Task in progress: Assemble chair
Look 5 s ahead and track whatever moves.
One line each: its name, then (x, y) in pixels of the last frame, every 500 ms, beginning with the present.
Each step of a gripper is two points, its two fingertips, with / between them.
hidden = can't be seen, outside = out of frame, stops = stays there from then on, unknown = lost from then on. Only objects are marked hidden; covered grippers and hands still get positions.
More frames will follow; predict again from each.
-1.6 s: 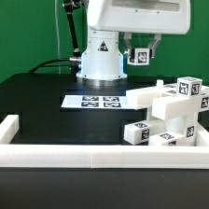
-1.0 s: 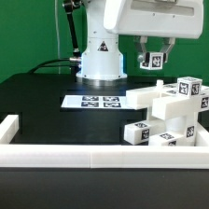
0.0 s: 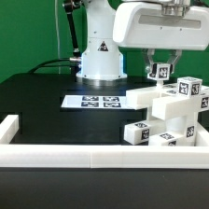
white cube nut with markers: (159, 72) (159, 73) (160, 73) (159, 76) stops
gripper: (154, 72)/(166, 72) (154, 74)/(166, 74) (155, 74)/(166, 74) (155, 76)/(166, 76) (153, 78)/(165, 78) (153, 78)/(164, 78) (153, 78)/(164, 78) (152, 78)/(166, 78) (150, 78)/(165, 79) (151, 78)/(165, 79) (153, 78)/(163, 80)

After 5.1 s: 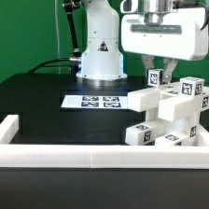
gripper: (153, 78)/(164, 80) (148, 78)/(174, 82) (146, 79)/(179, 81) (146, 80)/(179, 80) (145, 81)/(175, 79) (153, 80)/(166, 80) (153, 81)/(166, 80) (153, 80)/(167, 81) (154, 80)/(167, 82) (157, 80)/(167, 82) (152, 79)/(175, 83)

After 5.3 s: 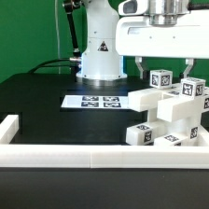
gripper: (149, 79)/(181, 82) (148, 80)/(182, 81) (146, 81)/(179, 80) (149, 81)/(173, 80) (155, 81)/(167, 81) (153, 81)/(167, 82) (153, 82)/(166, 83) (155, 82)/(165, 83) (151, 81)/(173, 85) (151, 80)/(184, 82) (150, 81)/(185, 81)

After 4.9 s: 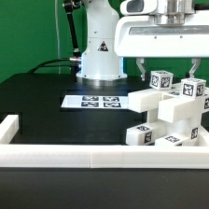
white cube nut with markers: (162, 80) (162, 80) (164, 80) (164, 80) (165, 80) (166, 80) (168, 81) stops
gripper: (151, 80)/(185, 81) (150, 81)/(183, 80) (157, 81)/(173, 81) (158, 81)/(173, 81) (157, 81)/(172, 82) (161, 81)/(172, 82) (162, 81)/(173, 83) (157, 81)/(187, 83) (158, 82)/(192, 82) (157, 82)/(189, 81) (157, 82)/(182, 81)

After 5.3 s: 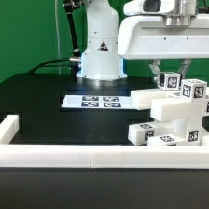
gripper: (162, 82)/(177, 82) (160, 82)/(174, 82) (160, 82)/(174, 83) (163, 82)/(174, 83) (161, 82)/(177, 84) (155, 82)/(187, 84) (156, 80)/(191, 80) (156, 80)/(188, 79) (160, 80)/(181, 79) (164, 80)/(177, 80) (162, 80)/(177, 80)

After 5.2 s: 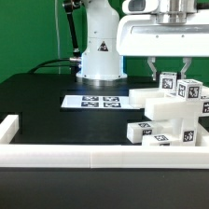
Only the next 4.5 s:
white chair assembly: (175, 115) (175, 115) (176, 115) (176, 116) (176, 116) (176, 116) (176, 116) (175, 116) (173, 116) (171, 116)
gripper: (162, 80)/(177, 80) (163, 79)/(176, 80) (163, 79)/(179, 81) (157, 79)/(190, 80) (157, 79)/(191, 79) (157, 80)/(186, 78) (163, 80)/(177, 79) (162, 80)/(177, 79) (163, 79)/(178, 80) (165, 79)/(178, 80)

